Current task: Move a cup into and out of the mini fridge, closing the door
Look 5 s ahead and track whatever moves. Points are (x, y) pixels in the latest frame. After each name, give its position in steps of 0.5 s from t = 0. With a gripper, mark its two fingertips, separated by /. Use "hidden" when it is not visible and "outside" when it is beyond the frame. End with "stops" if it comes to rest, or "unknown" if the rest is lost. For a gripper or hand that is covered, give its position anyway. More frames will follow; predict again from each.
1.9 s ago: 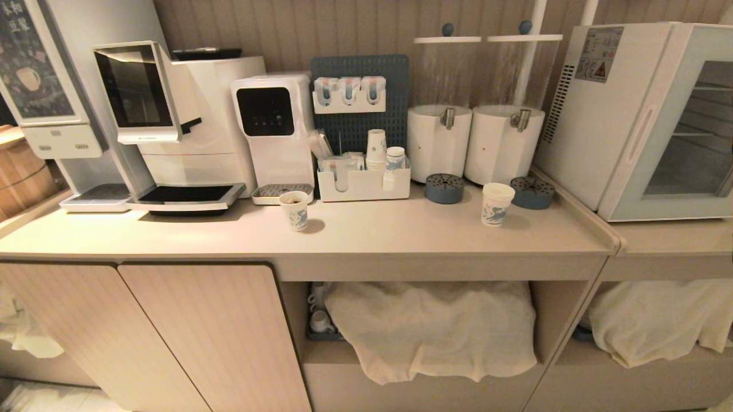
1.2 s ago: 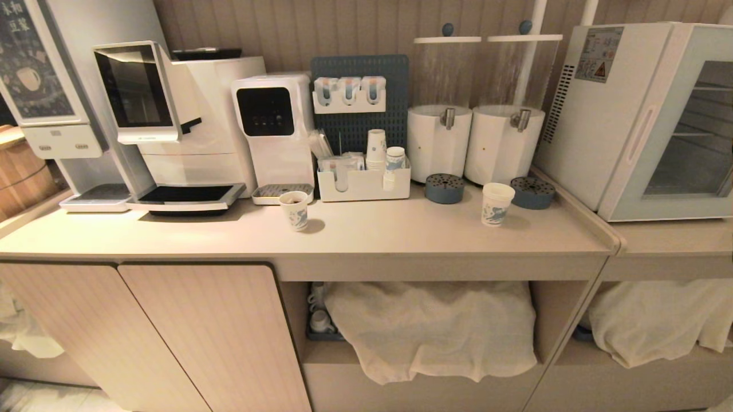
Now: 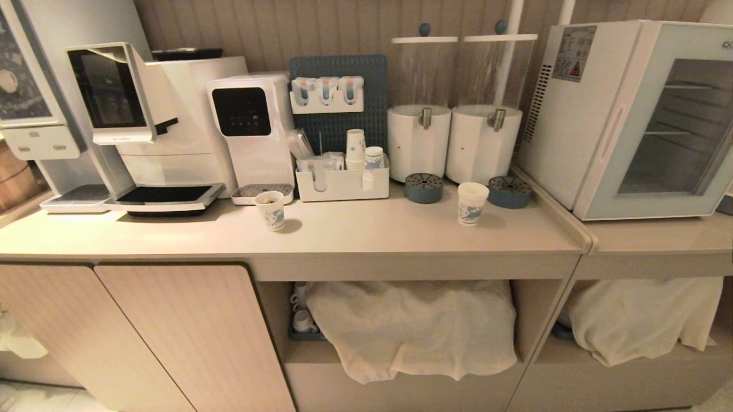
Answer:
white paper cup with blue print: (471, 203) (433, 204) (395, 205) (357, 206) (320, 207) (283, 208) (248, 208) (220, 209) (207, 209) (191, 227) (181, 236)
mini fridge door with glass window: (664, 124) (631, 124) (596, 124) (563, 124) (526, 124) (484, 125) (443, 125) (409, 126) (392, 127) (398, 135) (400, 138)

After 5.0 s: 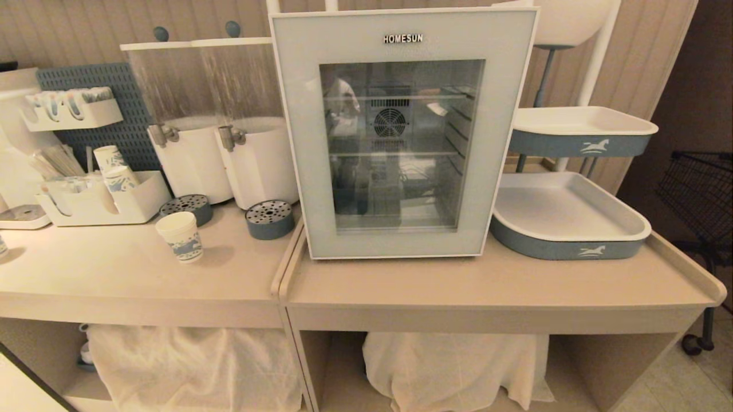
robot's left gripper: outside outside (53, 67)/(54, 66) (230, 140)/(232, 133) (258, 169)/(254, 178) (264, 159)/(270, 164) (292, 163)/(302, 175) (290, 164)/(303, 175) (290, 161)/(302, 169) (300, 167)/(310, 174) (305, 164)/(306, 165)

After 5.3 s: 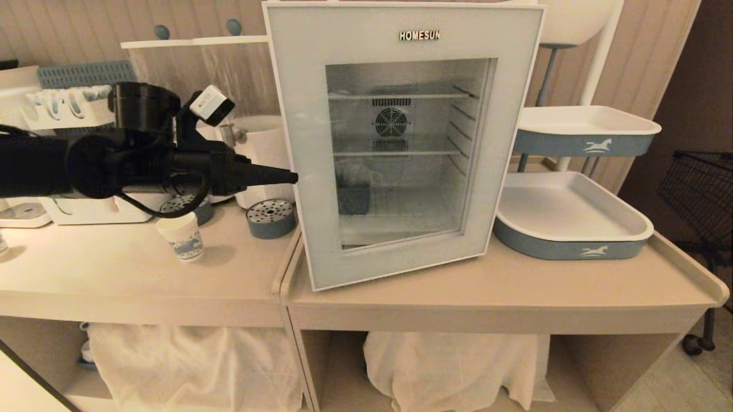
white paper cup with blue print: (181, 236) (181, 236) (181, 236) (181, 236) (181, 236) (181, 236) (181, 236) (181, 236) (205, 235) (242, 235) (285, 234)
mini fridge door with glass window: (405, 144) (478, 170) (586, 206) (610, 184) (607, 162) (602, 151) (601, 149) (599, 148) (620, 147) (650, 147) (678, 147)
robot's left gripper: (305, 167)/(303, 170) (321, 183)/(298, 193) (183, 253)/outside outside outside outside outside outside stops

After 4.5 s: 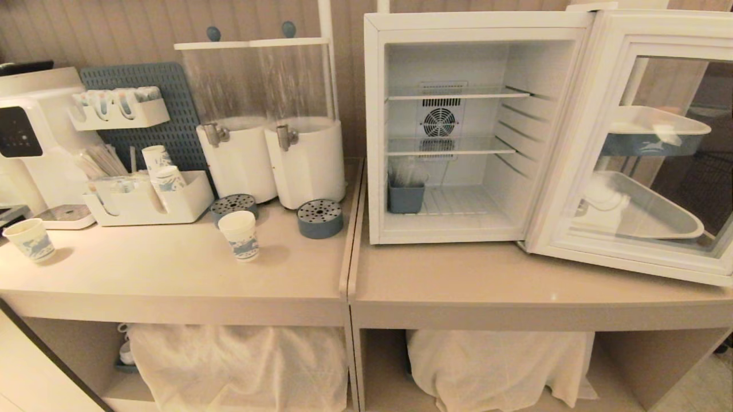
white paper cup with blue print: (239, 235) (282, 234) (325, 233) (369, 232) (413, 232) (451, 232) (465, 239) (470, 246) stops
mini fridge door with glass window: (648, 147) (676, 147) (705, 147) (718, 168) (722, 204) (726, 235) (730, 244) hidden hidden hidden hidden
robot's right gripper: outside outside outside outside outside outside outside outside outside (653, 179)/(700, 196) (531, 269)/(565, 260)

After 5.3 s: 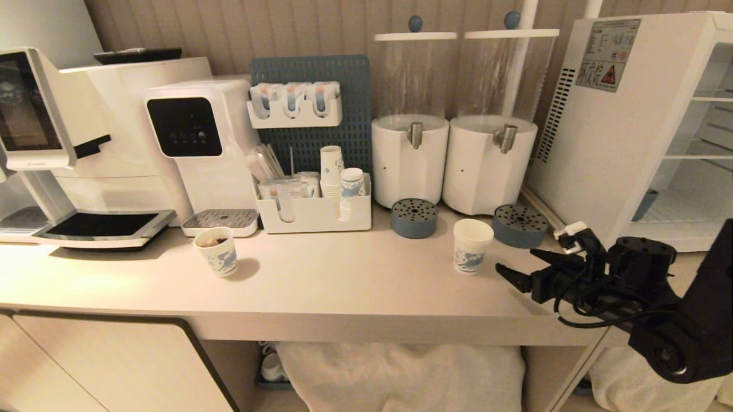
white paper cup with blue print: (470, 246) (470, 244) (471, 241) (480, 239) (558, 226) (722, 204) hidden hidden hidden hidden hidden
mini fridge door with glass window: hidden hidden hidden hidden hidden hidden hidden hidden hidden (727, 241) (721, 202)
robot's right gripper: (498, 273)/(535, 257) (466, 265)/(502, 247) (455, 258)/(491, 240) (462, 253)/(481, 243) (510, 233)/(532, 222) outside outside outside outside stops

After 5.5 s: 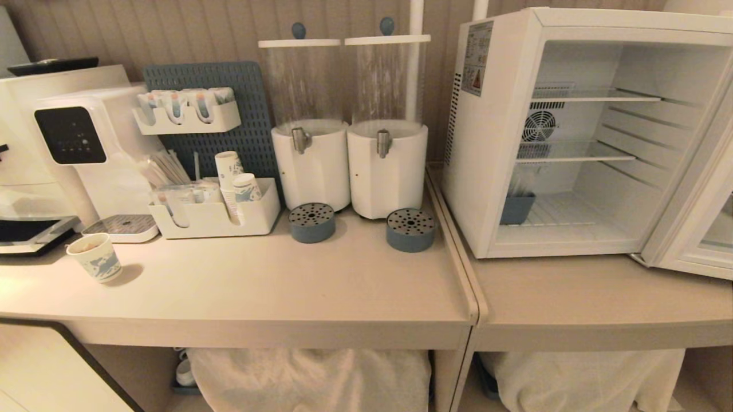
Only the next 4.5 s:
white paper cup with blue print: hidden hidden hidden hidden hidden hidden hidden (598, 190) (555, 231) (532, 226)
mini fridge door with glass window: (716, 166) (698, 156) (677, 154) (672, 154) (692, 164) stops
robot's right gripper: outside outside outside outside outside outside outside (574, 196)/(594, 193) (532, 245)/(555, 238) (515, 245)/(543, 241)

